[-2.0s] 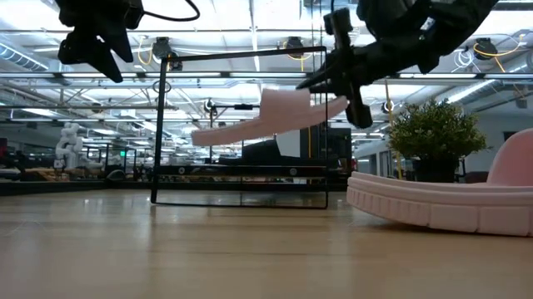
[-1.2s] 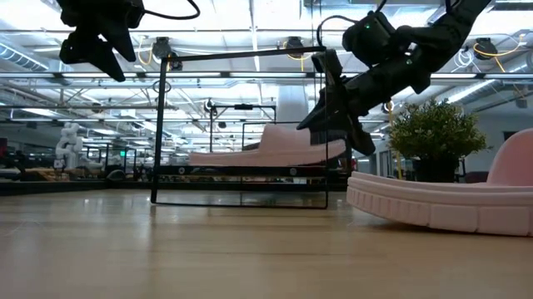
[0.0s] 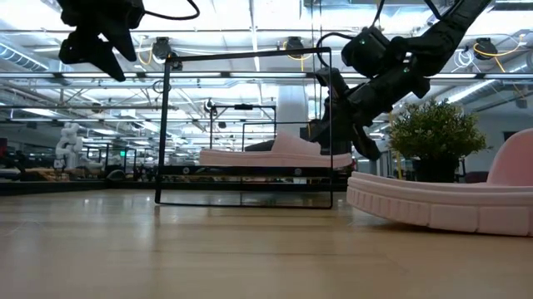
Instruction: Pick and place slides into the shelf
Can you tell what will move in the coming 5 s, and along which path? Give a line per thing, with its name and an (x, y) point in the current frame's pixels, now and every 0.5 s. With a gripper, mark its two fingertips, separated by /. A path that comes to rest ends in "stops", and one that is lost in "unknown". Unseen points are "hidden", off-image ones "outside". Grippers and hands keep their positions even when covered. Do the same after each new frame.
robot's left gripper: (123, 79)/(133, 61) (130, 74)/(140, 55) (130, 75)/(140, 56) (131, 74)/(139, 56) (131, 74)/(139, 56) stops
robot's right gripper: (319, 139)/(319, 140) (320, 140)/(320, 141) (314, 132)/(319, 139) (314, 115)/(319, 126) (319, 112)/(325, 124) (322, 44)/(321, 59) (393, 16)/(387, 38) (380, 1)/(372, 29) (346, 9)/(341, 36) (328, 25)/(327, 49) (331, 51)/(332, 71)

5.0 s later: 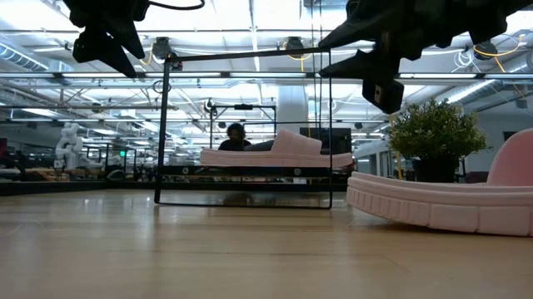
pink slide sandal: (277, 153) (277, 153) (277, 153) (277, 153) (280, 153) (283, 154) (285, 154) (288, 154) stops
black metal shoe rack: (246, 130) (245, 131) (245, 131) (244, 132) (251, 133) (260, 133) (267, 134) (276, 135) (283, 135) stops
robot's right gripper: (331, 51)/(332, 71) (329, 61)/(331, 79) (335, 75)/(338, 92) (332, 79)/(335, 96) (340, 87)/(344, 102) (345, 74)/(350, 88) (352, 88)/(357, 100) (359, 90)/(365, 101) (363, 83)/(368, 95) (366, 66)/(370, 81) (363, 60)/(367, 75)

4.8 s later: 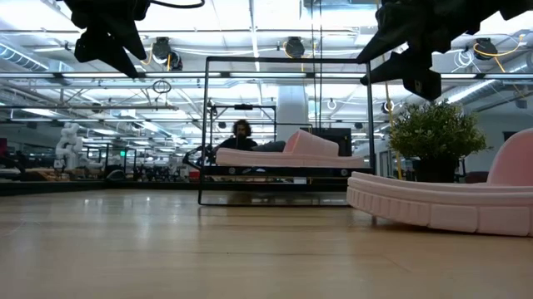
robot's right gripper: (363, 61)/(367, 76) (360, 62)/(364, 77) (360, 61)/(364, 77) (361, 63)/(365, 78) (359, 65)/(365, 85) (355, 55)/(362, 82) (359, 57)/(366, 83) (368, 46)/(375, 73) outside/(426, 15) outside outside

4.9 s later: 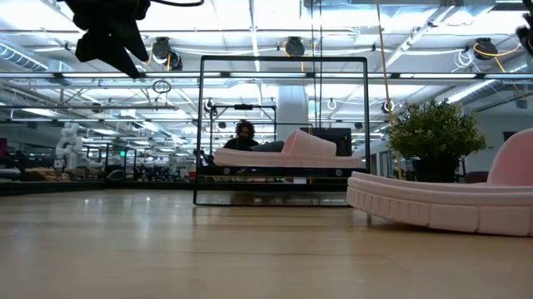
pink slide sandal: (468, 194) (468, 194) (468, 194) (463, 195) (455, 196) (414, 47) hidden hidden (300, 56) (287, 81) (290, 99)
robot's right gripper: outside outside outside outside outside outside outside outside (330, 29)/(330, 29) (323, 55)/(323, 55) (325, 63)/(325, 63)

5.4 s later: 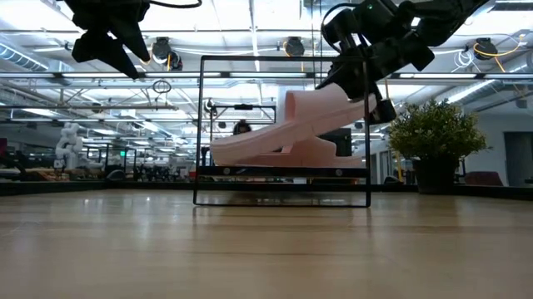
pink slide sandal: (295, 126) (287, 119) (286, 117) (294, 130) (298, 136) (301, 135) (304, 136) (305, 136) (306, 135) (309, 137) (310, 144)
black metal shoe rack: (282, 132) (282, 132) (282, 132) (286, 131) (289, 130) (294, 130) (297, 130) stops
robot's right gripper: (326, 83)/(326, 83) (319, 78)/(319, 78) (319, 77)/(319, 77) (326, 91)/(326, 91) (332, 100)/(333, 102) (337, 97)/(337, 98) (336, 94)/(338, 99) (334, 92)/(342, 105) (337, 83)/(345, 96) (348, 86)/(357, 99) (355, 96)/(365, 109)

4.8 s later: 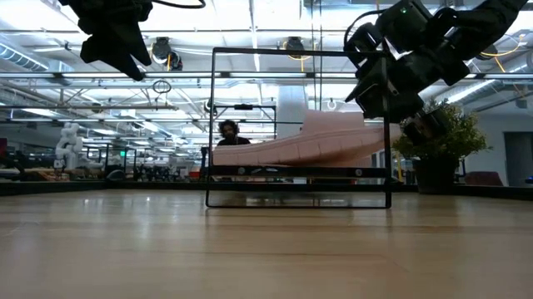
robot's right gripper: (353, 93)/(363, 106) (359, 99)/(368, 112) (358, 85)/(367, 98) (362, 96)/(372, 108) (361, 104)/(371, 116) (358, 105)/(368, 117) (369, 115)/(379, 127) (361, 114)/(371, 126) (349, 114)/(358, 126) stops

